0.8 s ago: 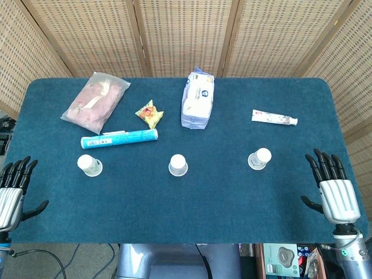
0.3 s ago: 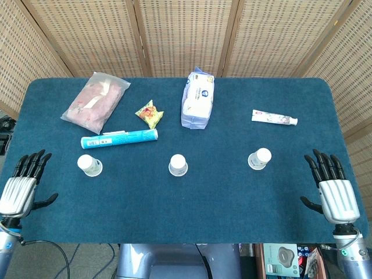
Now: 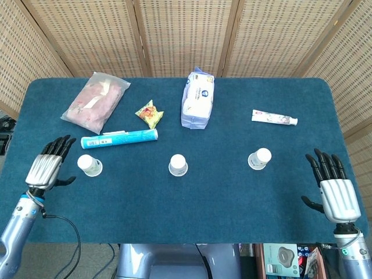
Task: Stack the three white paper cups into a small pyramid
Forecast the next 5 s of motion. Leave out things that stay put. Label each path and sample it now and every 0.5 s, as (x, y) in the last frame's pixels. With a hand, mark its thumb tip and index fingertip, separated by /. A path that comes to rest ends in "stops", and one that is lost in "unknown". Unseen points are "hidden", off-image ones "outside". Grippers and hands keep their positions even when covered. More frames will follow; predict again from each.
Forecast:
white paper cup: (90, 165) (90, 165) (91, 164) (123, 162) (147, 162) (155, 163) stops
white paper cup: (259, 159) (259, 159) (259, 159) (259, 159) (259, 159) (259, 159) (259, 159) (259, 159) (259, 159) (259, 159) (247, 155)
left hand: (75, 178)/(76, 139) (85, 171)/(85, 146) (88, 170)/(88, 149) (119, 168)/(122, 146) (142, 168)/(148, 145) (150, 171)/(158, 142) (125, 165)/(131, 128) (73, 167)/(66, 128) (42, 174)/(26, 134) stops
right hand: (302, 197)/(306, 155) (303, 196)/(308, 153) (303, 195)/(308, 153) (304, 195)/(309, 153) (304, 195)/(309, 153) (305, 195)/(310, 152) (303, 195)/(306, 153) (284, 190)/(280, 149) (264, 174)/(256, 137) (261, 168)/(255, 143) (249, 163)/(244, 142)

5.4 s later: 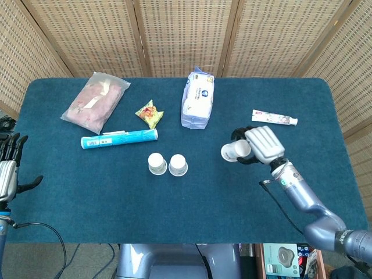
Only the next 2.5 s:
white paper cup: (235, 151) (191, 150) (172, 156) (168, 158) stops
right hand: (238, 159)/(232, 138) (194, 159)/(184, 138) (174, 165)/(162, 145) (170, 168)/(155, 143) (169, 170)/(146, 137) (195, 152)/(171, 115)

